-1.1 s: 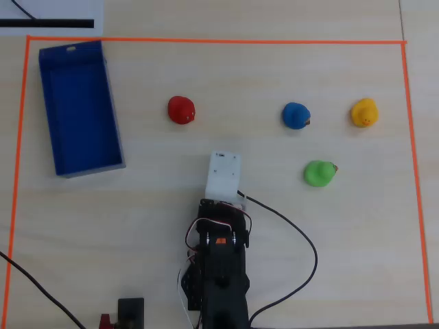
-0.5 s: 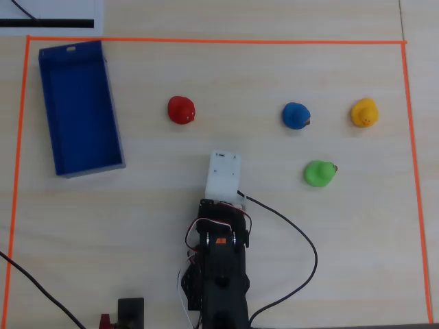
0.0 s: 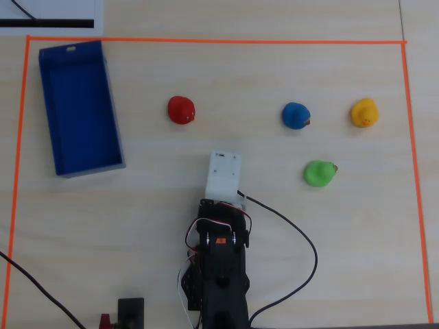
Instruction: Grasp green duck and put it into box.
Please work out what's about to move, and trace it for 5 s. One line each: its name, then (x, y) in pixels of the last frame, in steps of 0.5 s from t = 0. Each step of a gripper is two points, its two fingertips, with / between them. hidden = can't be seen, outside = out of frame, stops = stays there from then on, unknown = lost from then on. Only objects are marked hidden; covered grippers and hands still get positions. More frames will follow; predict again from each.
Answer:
green rubber duck: (320, 173) (320, 173) (320, 173) (320, 173) (320, 173) (320, 173) hidden hidden (249, 127) (132, 138) (114, 144)
gripper: (219, 204)/(215, 203) (219, 204)/(215, 203) (218, 203)/(218, 203) (317, 141)/(299, 125) (361, 157)/(339, 135) (359, 171)/(339, 150) (342, 181)/(324, 162) (330, 174)/(328, 171) (252, 115)/(250, 112) (139, 113)/(136, 111) (75, 128)/(72, 127)

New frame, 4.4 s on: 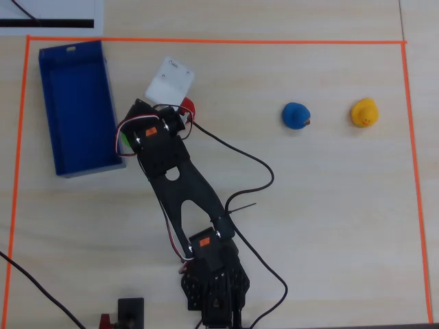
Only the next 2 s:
green rubber duck: (135, 136) (117, 143) (100, 149) (86, 154) (86, 154)
gripper: (150, 119)/(148, 118) (76, 128)/(73, 126) (93, 121)/(67, 110) (167, 115)/(167, 115) (203, 181)/(203, 181)

